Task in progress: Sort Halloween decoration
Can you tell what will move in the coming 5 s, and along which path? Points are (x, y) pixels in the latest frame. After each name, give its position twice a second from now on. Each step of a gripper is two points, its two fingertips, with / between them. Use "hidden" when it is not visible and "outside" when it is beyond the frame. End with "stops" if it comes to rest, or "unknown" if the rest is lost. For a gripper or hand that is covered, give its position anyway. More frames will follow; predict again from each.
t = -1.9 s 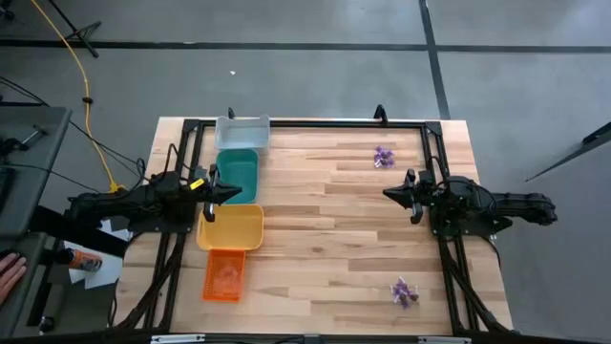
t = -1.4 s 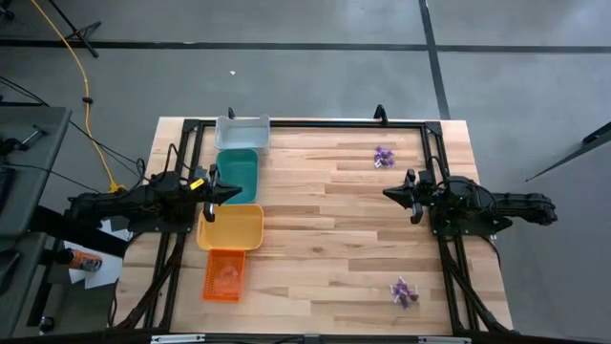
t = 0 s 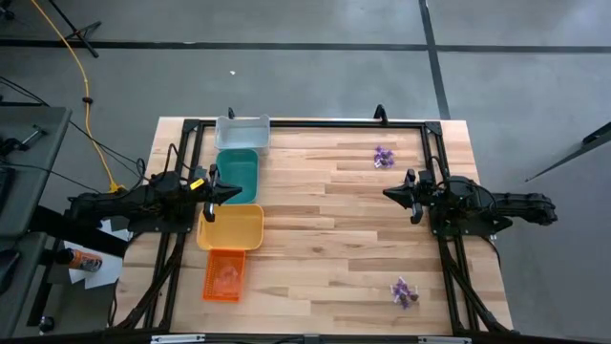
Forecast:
robot's right gripper: (383, 192)/(383, 192) (383, 192)/(383, 192) (383, 192)/(383, 192) (383, 192)/(383, 192) (422, 139)/(422, 139) (389, 148)/(389, 148) (382, 166)/(382, 166) (383, 165)/(384, 165) (376, 164)/(385, 166) (379, 165)/(387, 169) (378, 168)/(386, 172)

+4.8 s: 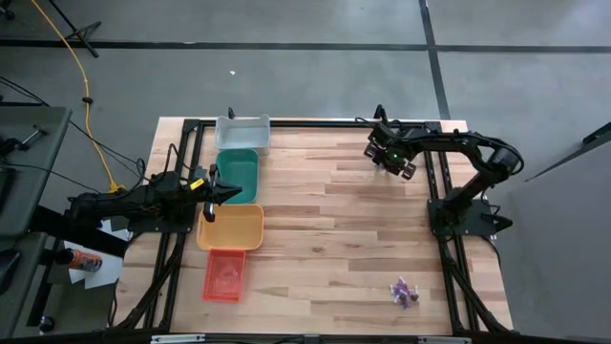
small white toy bone: hidden hidden hidden hidden hidden hidden (268, 157) (255, 162) (245, 172) (246, 177) (247, 183)
robot's right gripper: (378, 166)/(386, 170) (379, 173)/(388, 175) (380, 178)/(389, 179) (387, 178)/(388, 178) (389, 177)/(389, 177) (342, 150)/(342, 150) (291, 155)/(291, 155) (253, 163)/(253, 163) (247, 173)/(247, 173) (246, 176)/(248, 172) (259, 143)/(263, 136)

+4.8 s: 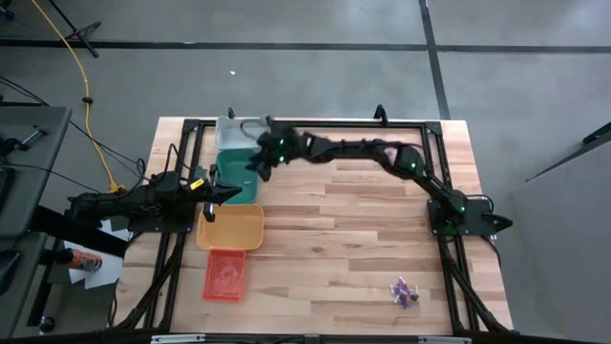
robot's left gripper: (241, 191)/(241, 191) (241, 191)/(241, 191) (241, 191)/(241, 191) (241, 191)/(241, 191) (241, 191)/(241, 191) (239, 182)/(239, 182) (250, 175)/(250, 182) (270, 204)/(269, 211) stops
robot's right gripper: (246, 165)/(250, 158) (301, 149)/(303, 140) (341, 179)/(342, 170) (369, 198)/(374, 192) (366, 195)/(370, 189) (363, 179)/(369, 175) (364, 188)/(370, 182) (388, 244)/(392, 237) (403, 274)/(413, 268) (396, 277)/(407, 272) (399, 277)/(411, 274)

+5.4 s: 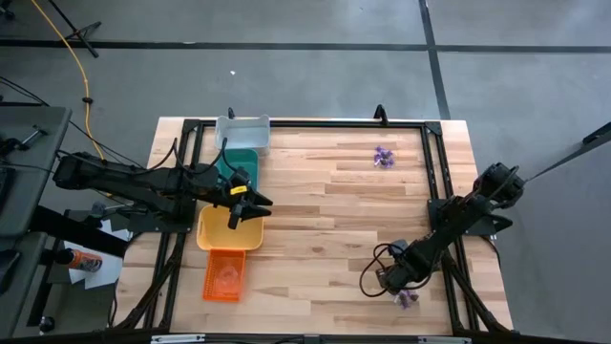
small white toy bone: hidden hidden hidden hidden (315, 195) (297, 174) (270, 177) (247, 179) (237, 182) (247, 183) (252, 183)
robot's left gripper: (271, 205)/(271, 213) (271, 205)/(271, 213) (272, 202)/(271, 211) (265, 182)/(264, 190) (263, 177)/(263, 187) (263, 174)/(263, 185) (254, 155)/(251, 167) (245, 145)/(242, 157) (242, 142)/(239, 154) (241, 144)/(237, 156) (247, 152)/(243, 164)
robot's right gripper: (397, 279)/(409, 276) (404, 277)/(406, 276) (402, 264)/(402, 264) (378, 226)/(378, 226) (307, 191)/(307, 191) (300, 174)/(300, 174) (269, 175)/(269, 175) (236, 179)/(236, 179) (233, 179)/(236, 174) (254, 175)/(256, 166) (331, 196)/(333, 187)

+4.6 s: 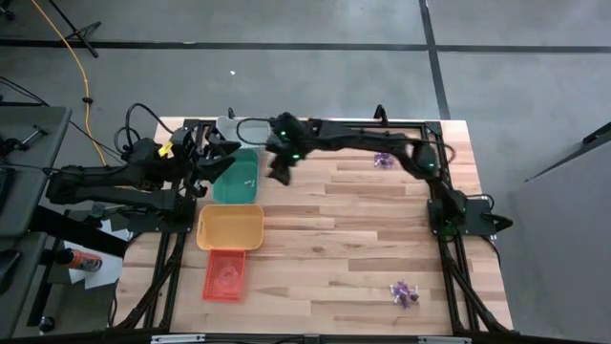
small white toy bone: (378, 163) hidden hidden hidden hidden hidden hidden hidden hidden hidden (305, 163)
robot's left gripper: (240, 145)/(236, 158) (248, 152)/(245, 164) (253, 147)/(252, 158) (266, 152)/(267, 162) (262, 142)/(265, 152) (258, 129)/(264, 138) (258, 129)/(264, 138) (258, 130)/(264, 138) (258, 130)/(264, 138) (258, 130)/(264, 138) (265, 143)/(266, 154)
robot's right gripper: (271, 178)/(273, 169) (339, 198)/(342, 190) (349, 181)/(352, 174) (348, 169)/(351, 163) (354, 163)/(361, 163) (372, 160)/(379, 163) (373, 164)/(380, 168) (379, 165)/(380, 166) (376, 169)/(376, 169) (337, 173)/(337, 173) (308, 155)/(308, 155)

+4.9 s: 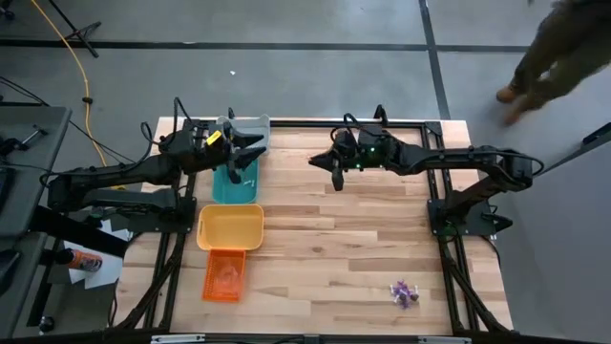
small white toy bone: (308, 161) (290, 169) (272, 176) (258, 183) (247, 188) (238, 196) stops
robot's left gripper: (264, 139)/(266, 149) (265, 144)/(267, 155) (260, 131)/(262, 143) (259, 126)/(261, 138) (257, 123)/(260, 136) (257, 126)/(259, 139) (270, 141)/(271, 150) (282, 156)/(283, 167) (277, 158)/(278, 170) stops
robot's right gripper: (310, 159)/(310, 159) (308, 154)/(308, 154) (286, 179)/(286, 179) (249, 184)/(249, 183) (246, 185)/(248, 177) (298, 199)/(299, 190) (335, 207)/(337, 198) (335, 185)/(337, 175) (368, 245)/(374, 240) (384, 276)/(394, 273) (380, 284)/(391, 282)

